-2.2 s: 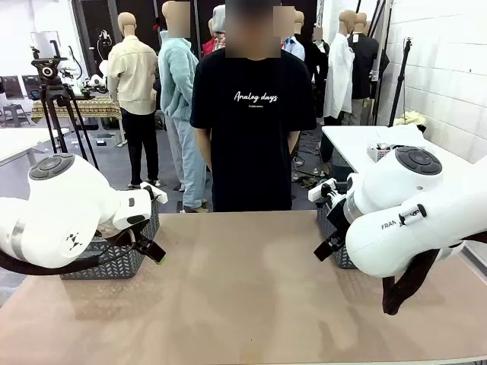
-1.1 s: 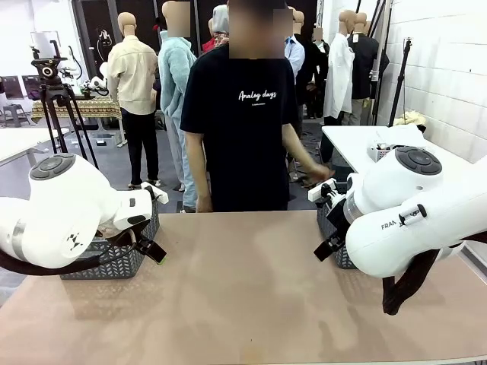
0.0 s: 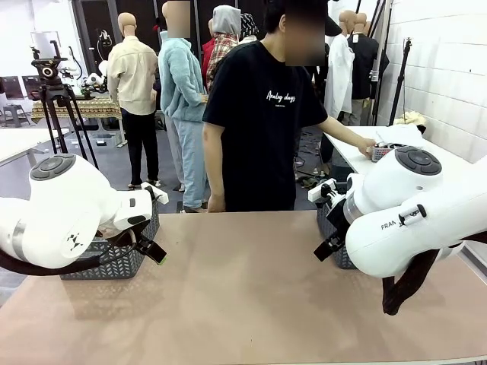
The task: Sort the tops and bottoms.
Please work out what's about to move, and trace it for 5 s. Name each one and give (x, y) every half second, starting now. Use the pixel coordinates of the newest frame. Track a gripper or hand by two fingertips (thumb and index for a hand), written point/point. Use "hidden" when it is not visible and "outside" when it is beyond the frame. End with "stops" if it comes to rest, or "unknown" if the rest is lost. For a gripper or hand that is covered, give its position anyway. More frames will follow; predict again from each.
translucent white plastic basket: (400, 154) (373, 145) (334, 140) (277, 154) (232, 170) (228, 191) (231, 197) (225, 143) (319, 112) (378, 138) hidden
black shorts: (397, 158) (371, 150) (332, 147) (274, 161) (230, 174) (226, 194) (231, 226) (231, 233) stops
folded gray garment: hidden hidden (314, 141) (275, 153) (236, 166) hidden hidden hidden hidden hidden hidden
folded orange printed shirt: (397, 151) (374, 141) (335, 133) (275, 143) (234, 170) (234, 212) (233, 238) stops
folded white shirt: (400, 136) (377, 128) (337, 119) (283, 129) (242, 171) (236, 231) (238, 254) stops
hand on the left: (224, 215)/(218, 223) (275, 176)/(276, 184) (303, 138)/(306, 150) (254, 131)/(253, 146) (217, 129)/(212, 143) (234, 140)/(227, 150) (231, 146)/(225, 153) (212, 100)/(208, 105) (253, 81)/(260, 92) (265, 104)/(272, 112) (241, 173)/(248, 183)
hand on the right: (376, 143)/(371, 157) (350, 130)/(346, 141) (324, 113)/(323, 122) (284, 111)/(289, 124) (259, 140)/(258, 159) (264, 182)/(250, 202) (272, 182)/(261, 201) (297, 163)/(294, 178) (347, 120)/(342, 130) (361, 126)/(360, 137) (361, 135)/(358, 149)
robot's left gripper: (162, 261)/(138, 246) (162, 261)/(138, 246) (162, 261)/(138, 246) (162, 261)/(138, 246) (162, 261)/(138, 246) (162, 261)/(138, 246) (162, 261)/(138, 246) (162, 261)/(138, 246) (155, 237)/(131, 223) (107, 199)/(83, 189) (93, 194)/(69, 186)
robot's right gripper: (342, 241)/(318, 258) (342, 241)/(318, 258) (342, 241)/(318, 258) (342, 241)/(318, 258) (342, 241)/(318, 258) (342, 241)/(318, 258) (342, 241)/(318, 258) (342, 241)/(318, 258) (346, 217)/(321, 234) (392, 176)/(362, 188) (416, 166)/(385, 176)

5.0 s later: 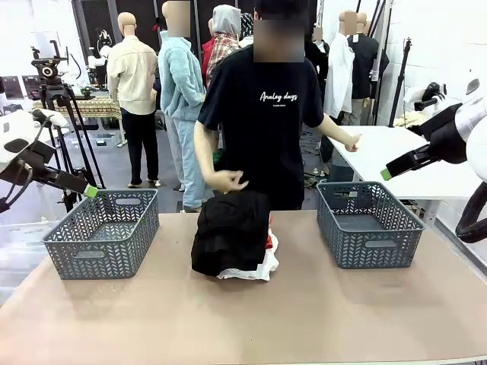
hand on the left: (241, 173)/(248, 183) (226, 186)/(224, 195) (227, 198)/(222, 208) outside outside outside outside outside outside outside outside
hand on the right: (361, 135)/(358, 149) (314, 180)/(310, 188) outside outside outside outside outside outside outside outside outside
robot's left gripper: (93, 194)/(69, 186) (93, 194)/(69, 186) (93, 194)/(69, 186) (93, 194)/(69, 186) (93, 194)/(69, 186) (93, 194)/(69, 186) (148, 182)/(123, 172) (172, 186)/(147, 175) (203, 176)/(179, 164) (242, 183)/(219, 170) (242, 200)/(217, 188)

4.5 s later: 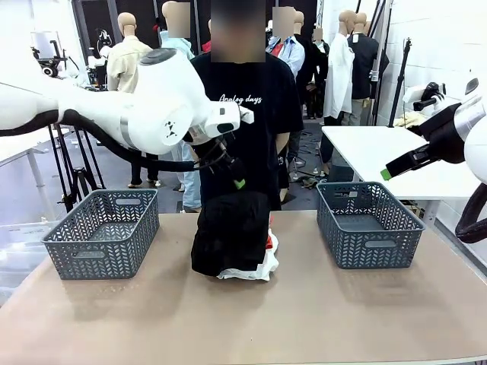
black shorts: (231, 234) (231, 234) (231, 234) (231, 234) (231, 234) (230, 234) (230, 233) (230, 232) (230, 231) (236, 201) (242, 169)
robot's left gripper: (242, 183)/(219, 170) (242, 200)/(217, 188) (246, 216)/(221, 206) (249, 216)/(223, 207) (249, 215)/(224, 208) (244, 218)/(229, 214) (235, 217)/(233, 216) (236, 215)/(234, 215) (236, 201)/(234, 200) (229, 134)/(227, 134) (237, 85)/(235, 85)

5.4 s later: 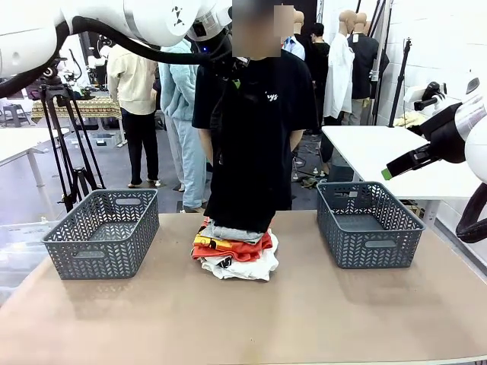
black shorts: (243, 158) (243, 158) (243, 158) (243, 158) (243, 158) (243, 158) (243, 158) (273, 133) (292, 114) (291, 110) (325, 124)
hand on the left: outside outside (212, 205)/(208, 211) (205, 206)/(200, 211) (202, 208)/(198, 213) (205, 207)/(200, 212) (209, 206)/(204, 212) (212, 206)/(208, 211) stops
hand on the right: outside outside (332, 193)/(340, 197) (361, 134)/(371, 142) (358, 130)/(369, 142) (358, 135)/(368, 148) (360, 134)/(370, 148) (360, 130)/(371, 144) (361, 125)/(371, 139) (362, 122)/(371, 136) (361, 125)/(365, 139)
robot's left gripper: (237, 86)/(235, 85) (237, 86)/(235, 85) (237, 86)/(235, 85) (237, 86)/(235, 85) (237, 86)/(235, 85) (237, 86)/(235, 85) (237, 86)/(235, 85) (266, 57)/(264, 57) (304, 25)/(302, 25) (301, 25)/(299, 26) (336, 53)/(334, 53)

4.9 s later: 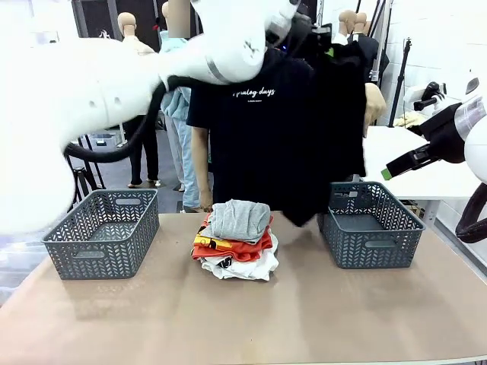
black shorts: (323, 131) (333, 95) (342, 87) (366, 111) (370, 160) (369, 183) (367, 198) (367, 212) (366, 215) (364, 222) (364, 223)
hand on the right: (361, 123)/(365, 138) (361, 130)/(364, 145) (361, 132)/(365, 146) outside (304, 186)/(312, 189) outside outside outside outside outside outside
robot's left gripper: (331, 51)/(329, 52) (338, 7)/(336, 8) outside (377, 14)/(375, 16) (379, 97)/(377, 98) (377, 120)/(375, 122) (376, 128)/(374, 129) (377, 186)/(375, 187) (373, 190)/(371, 191) (360, 201)/(358, 201) (366, 200)/(353, 200)

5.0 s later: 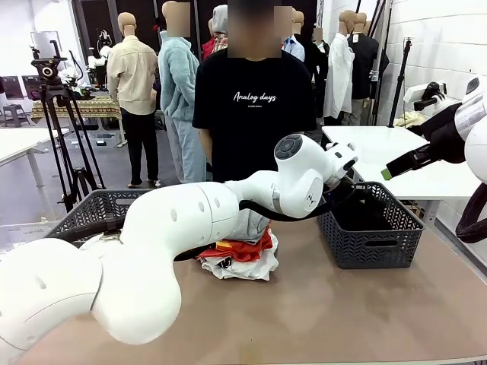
robot's left gripper: (366, 200)/(353, 200) (370, 193)/(344, 193) (370, 184)/(341, 186) (370, 187)/(342, 189) (370, 187)/(342, 189) (358, 169)/(329, 168) (332, 139)/(305, 134) (323, 130)/(295, 126) (316, 131)/(288, 125) (259, 97)/(232, 89) (251, 100)/(223, 93)

